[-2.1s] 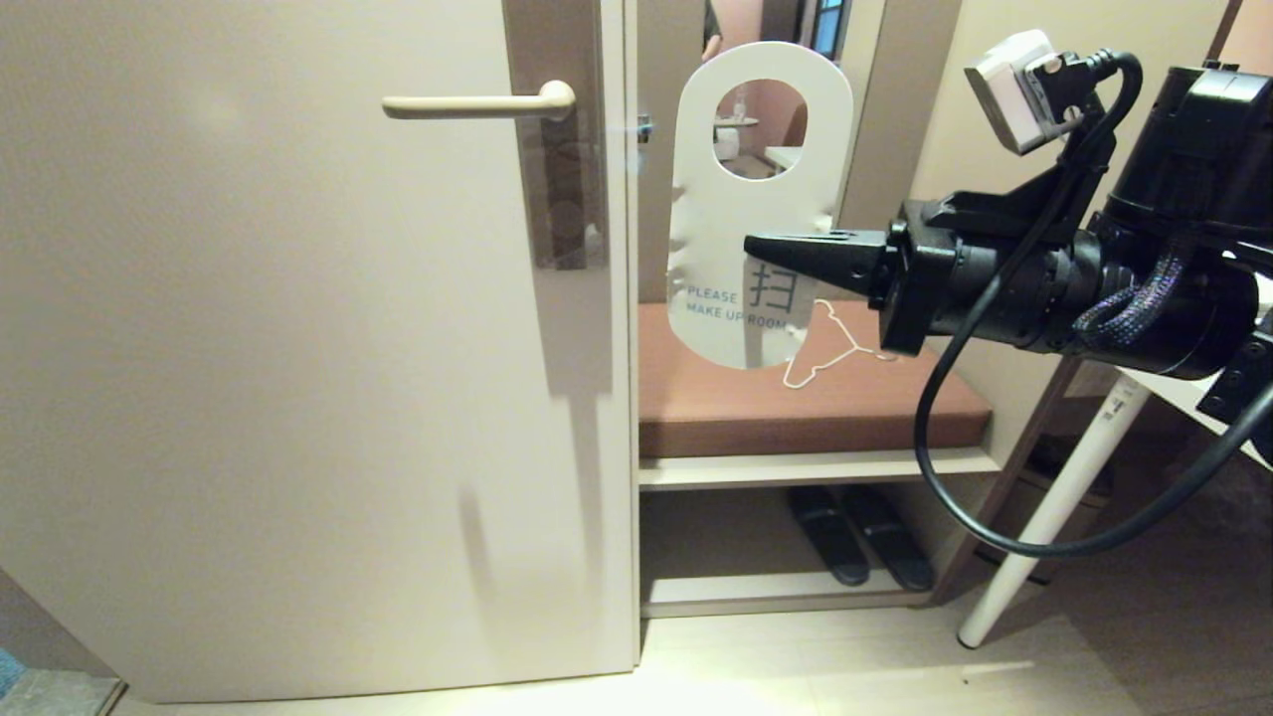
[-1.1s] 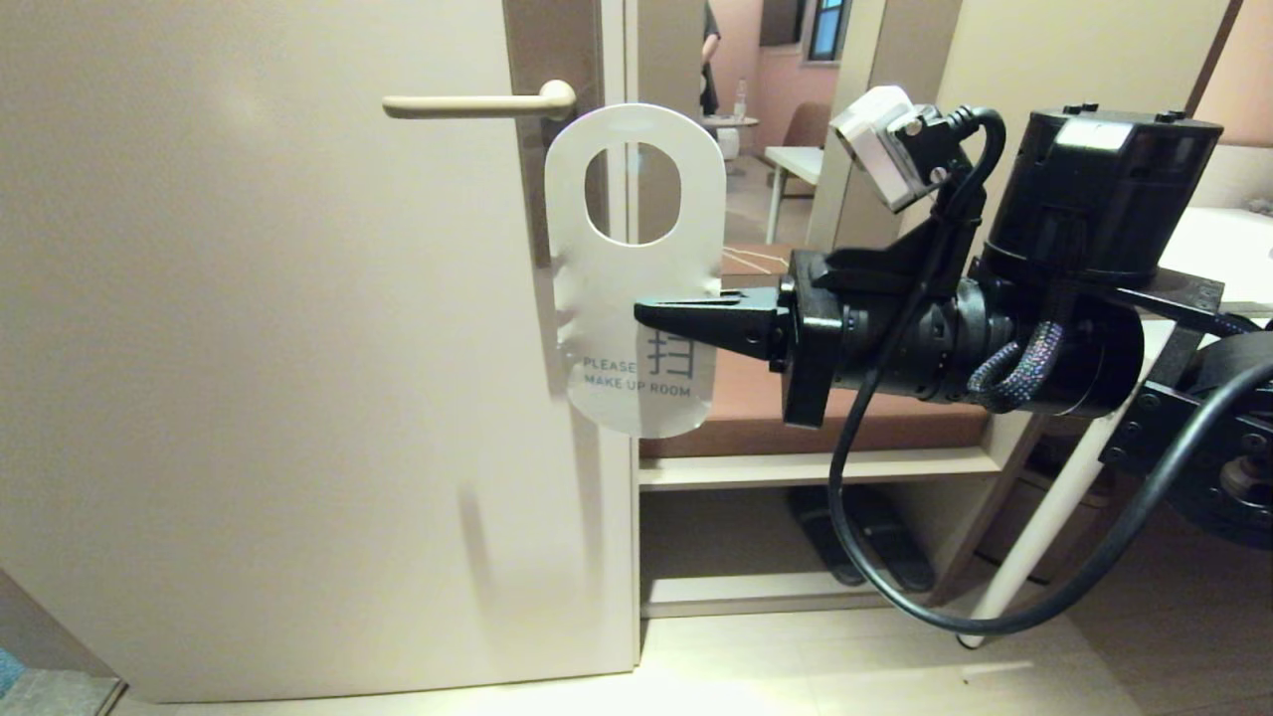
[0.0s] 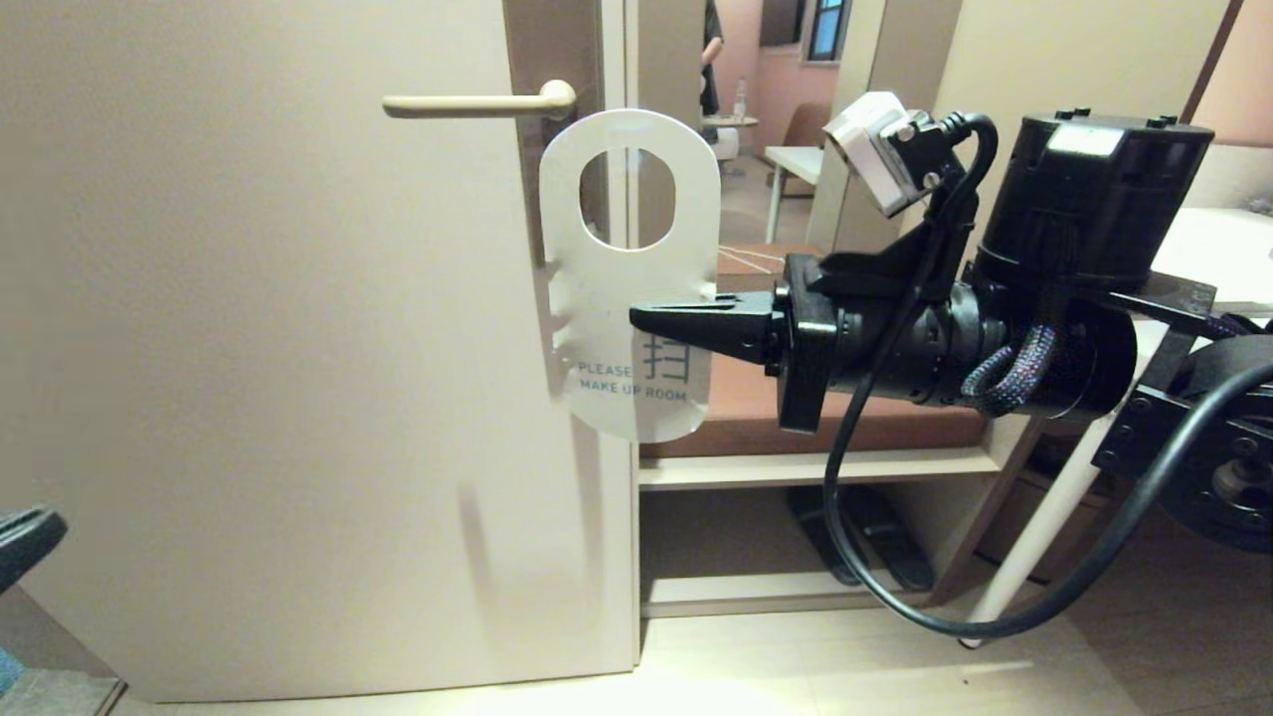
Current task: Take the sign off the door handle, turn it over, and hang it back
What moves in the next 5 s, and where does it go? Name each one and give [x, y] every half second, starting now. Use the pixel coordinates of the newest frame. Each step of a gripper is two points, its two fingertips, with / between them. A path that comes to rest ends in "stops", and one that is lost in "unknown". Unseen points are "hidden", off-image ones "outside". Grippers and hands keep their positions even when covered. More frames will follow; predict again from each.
door hanger sign: [629, 276] [630, 268] [627, 266] [600, 274] [593, 297] [597, 328] [597, 334] [601, 346] [599, 351] [593, 351] [567, 330]
robot's left gripper: [50, 522]/[53, 522] [293, 372]/[294, 373] [411, 387]/[412, 389] [458, 385]/[458, 386] [466, 411]/[466, 412] [458, 425]/[458, 426] [440, 444]/[439, 447] [443, 448]/[429, 474] [465, 413]/[450, 452] [508, 406]/[499, 456] [540, 414]/[534, 476]
robot's right gripper: [629, 307]/[630, 305] [629, 301]/[630, 299] [626, 305]/[627, 304] [601, 316]/[601, 314] [596, 341]/[597, 340] [601, 368]/[601, 366] [601, 372]/[601, 370] [605, 386]/[605, 384] [604, 395]/[604, 393] [600, 389]/[600, 387] [572, 371]/[572, 369]

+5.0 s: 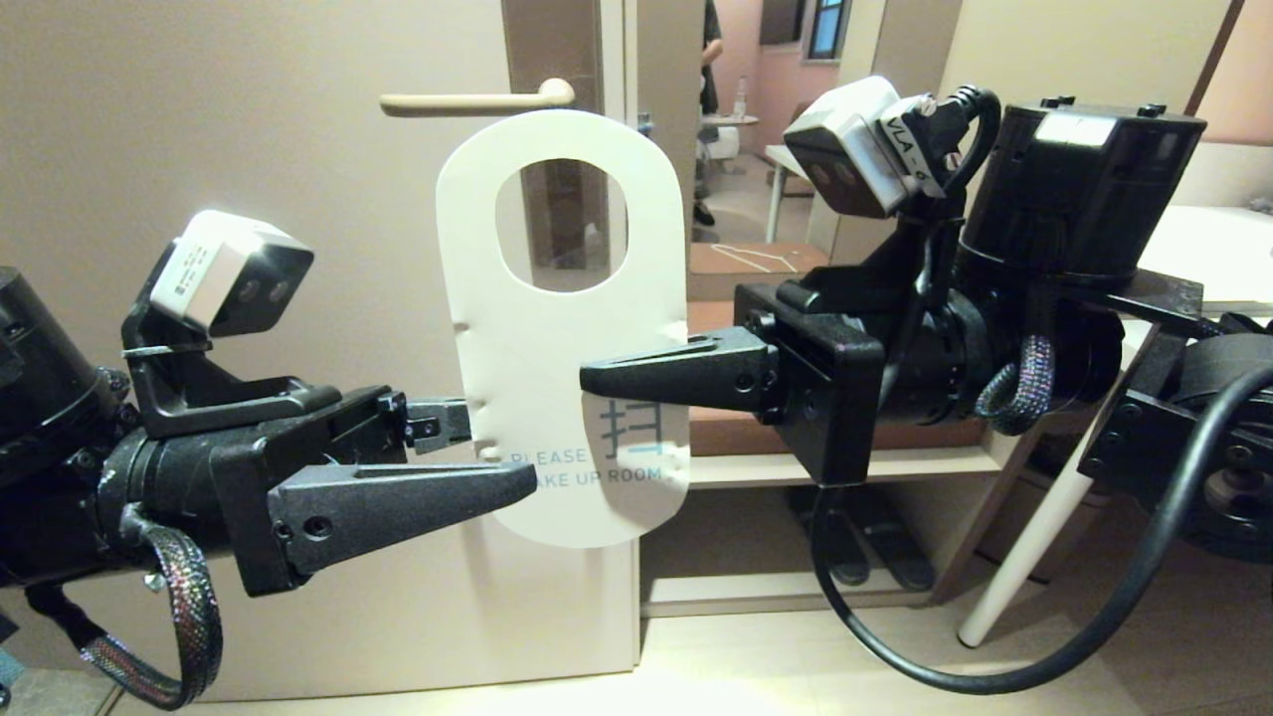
door hanger sign: [567, 330] [545, 347] [536, 327] [532, 311] [529, 317] [527, 329] [525, 340] [535, 347] [539, 354] [538, 361] [520, 375]
robot's left gripper: [540, 414]/[534, 476] [552, 417]/[547, 484] [569, 379]/[570, 436] [574, 402]/[576, 452] [591, 412]/[595, 470] [593, 415]/[598, 474] [593, 421]/[597, 467] [600, 442]/[600, 444] [604, 448]/[604, 450] [601, 453]/[601, 455] [590, 466]/[590, 468]
robot's right gripper: [572, 371]/[572, 369] [549, 385]/[550, 383] [541, 374]/[542, 372] [531, 342]/[531, 340] [529, 350]/[530, 349] [523, 360]/[524, 359] [528, 375]/[528, 373] [534, 382]/[534, 380] [533, 384]/[534, 382] [535, 391]/[536, 389] [526, 422]/[544, 370]

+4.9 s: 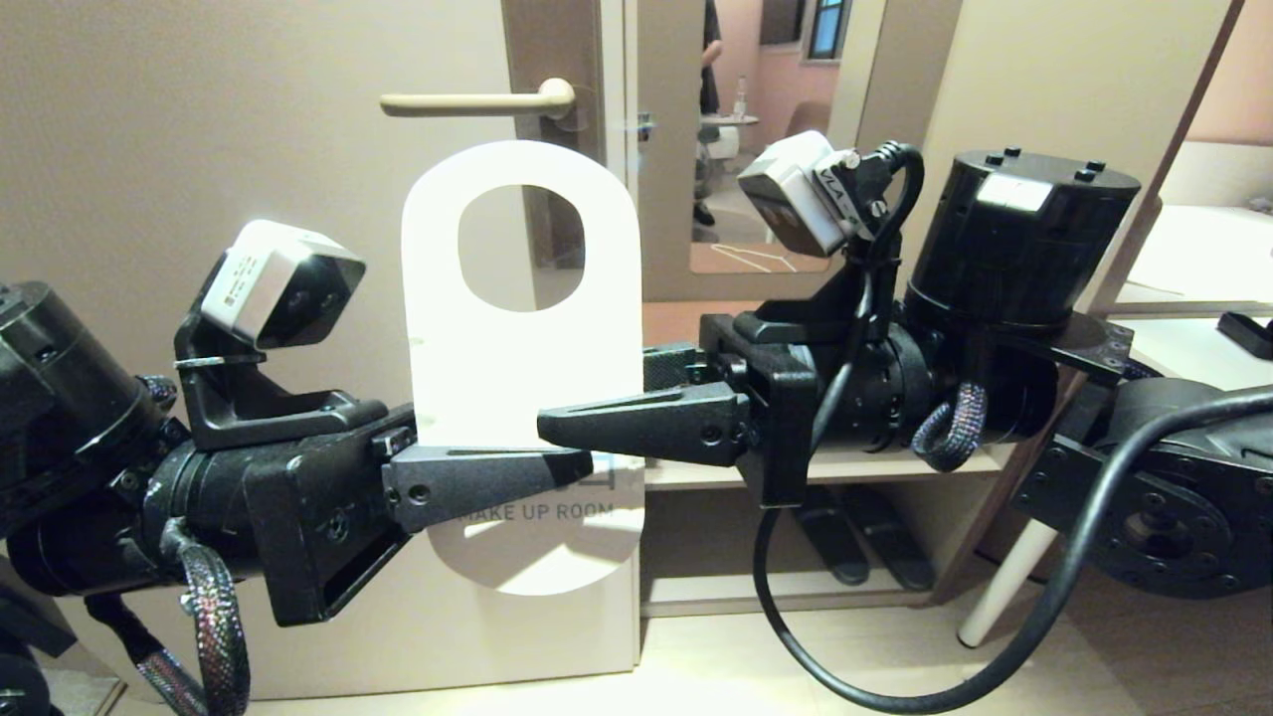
door hanger sign: [525, 368] [488, 422] [379, 450] [284, 439] [233, 429] [206, 419] [179, 432] [157, 456] [141, 470] [112, 468] [97, 450]
robot's left gripper: [591, 463]/[591, 465] [557, 511]/[557, 514] [465, 534]/[464, 537] [378, 517]/[377, 520] [343, 508]/[342, 510] [324, 490]/[324, 492] [303, 502]/[302, 505] [285, 531]/[284, 535] [274, 540]/[272, 544] [254, 546]/[252, 550] [241, 528]/[239, 532]
robot's right gripper: [527, 418]/[544, 372] [524, 403]/[555, 336] [542, 356]/[597, 304] [579, 306]/[648, 270] [674, 282]/[731, 262] [818, 302]/[820, 301] [998, 403]/[1001, 403] [1204, 543]/[1207, 543] outside outside outside

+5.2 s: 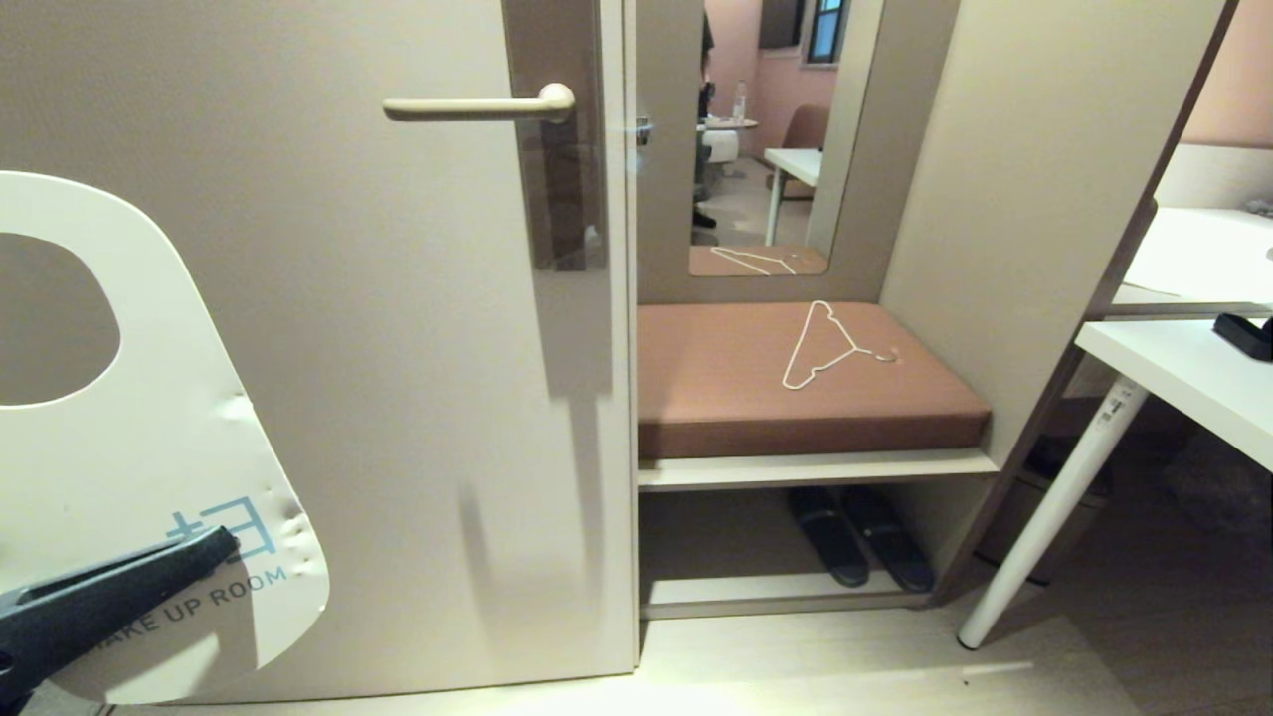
door hanger sign: [93, 442] [130, 320] [166, 199] [213, 188] [262, 194] [276, 169] [305, 157] [351, 160] [387, 166] [422, 165] [462, 172]
robot's left gripper: [243, 521]/[241, 525] [253, 439]/[252, 442] [283, 281]/[282, 282] [322, 261]/[324, 262] [332, 262]/[334, 262] [330, 227]/[332, 228] [341, 211]/[343, 211] [379, 219]/[382, 219] [414, 227]/[416, 227] [448, 224]/[451, 225] [476, 234]/[480, 234]

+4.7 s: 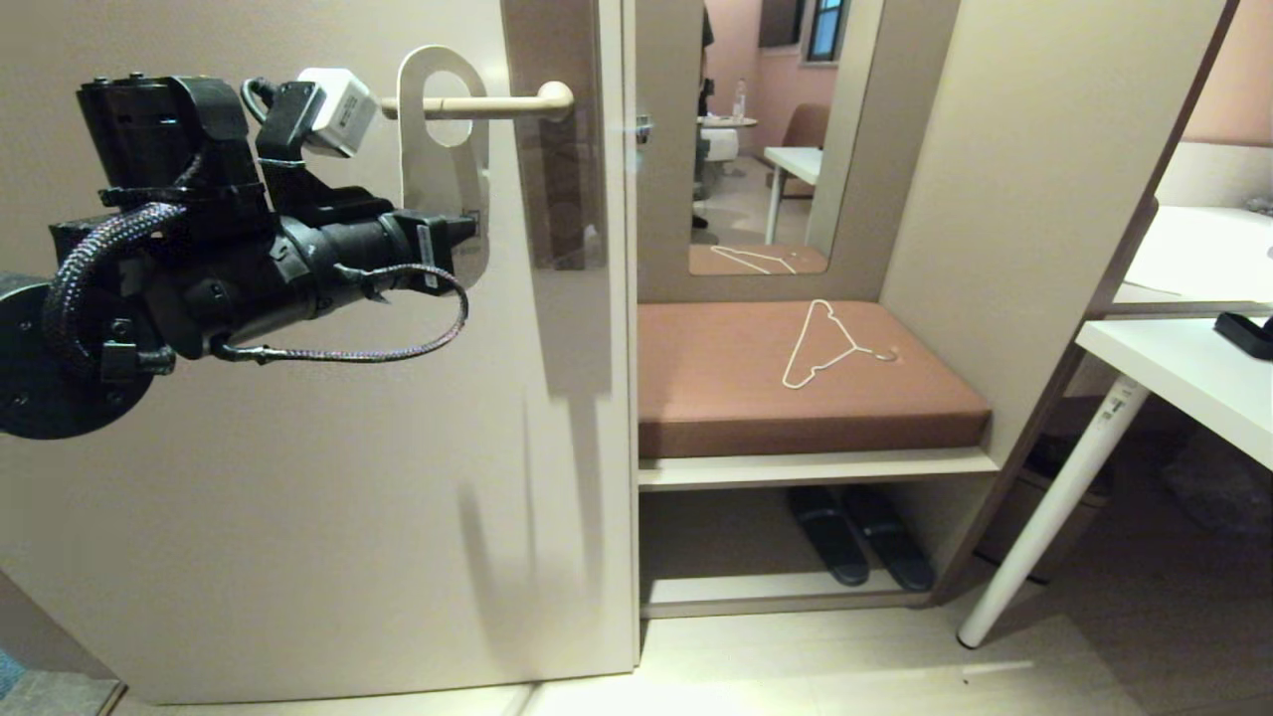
door hanger sign: [444, 165] [477, 179] [507, 184] [517, 179] [515, 170] [513, 171] [507, 182] stops
robot's left gripper: [465, 227]/[467, 228] [486, 242]/[488, 243] [524, 238]/[527, 239] [533, 236]/[536, 237] [529, 228]/[532, 229] [526, 231]/[530, 232] [511, 232]/[560, 243] [496, 232]/[580, 251] [442, 257]/[545, 283] [357, 239]/[473, 262] [371, 244]/[444, 259]

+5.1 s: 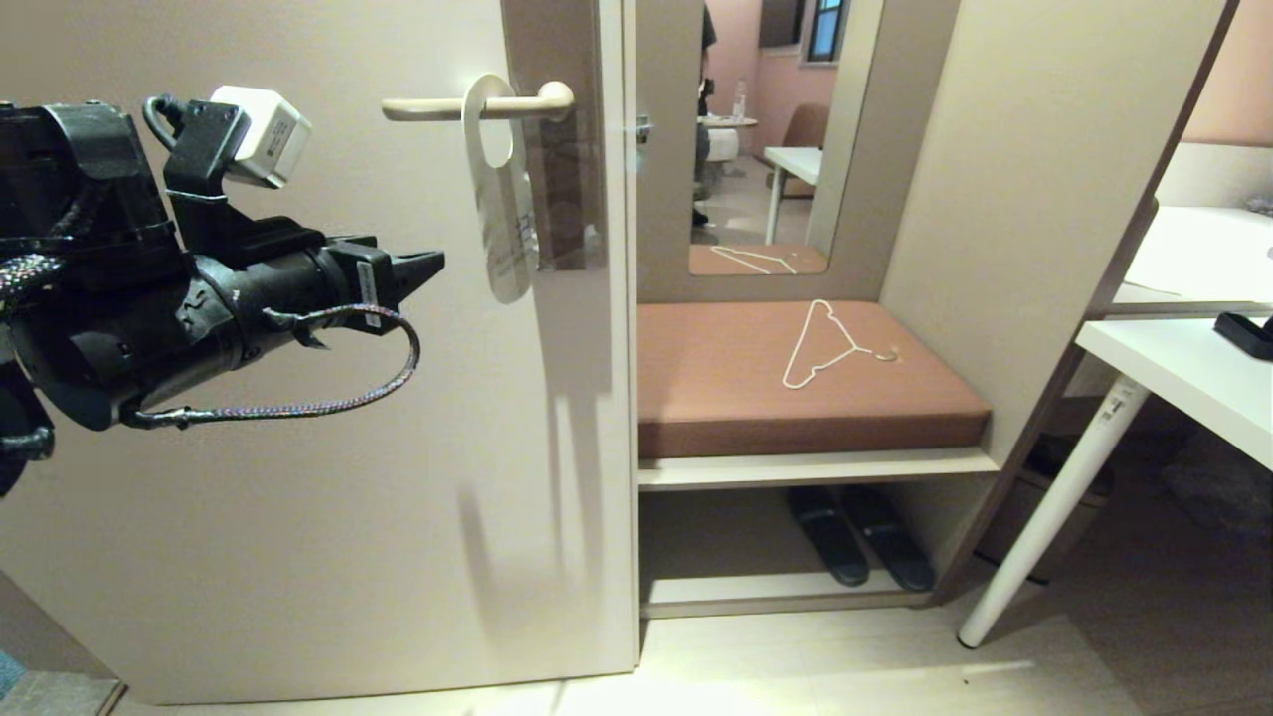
door hanger sign: [501, 189] [502, 189] [503, 189] [516, 188] [551, 185] stops
robot's left gripper: [374, 246]/[438, 259] [414, 238]/[416, 239] [454, 203]/[456, 204] [508, 210]/[510, 211] [552, 200]/[554, 201] [574, 188]/[576, 188] [582, 193]/[584, 194] [568, 207]/[570, 207] [486, 222]/[488, 223] [352, 297]/[355, 298] [245, 396]/[248, 396]

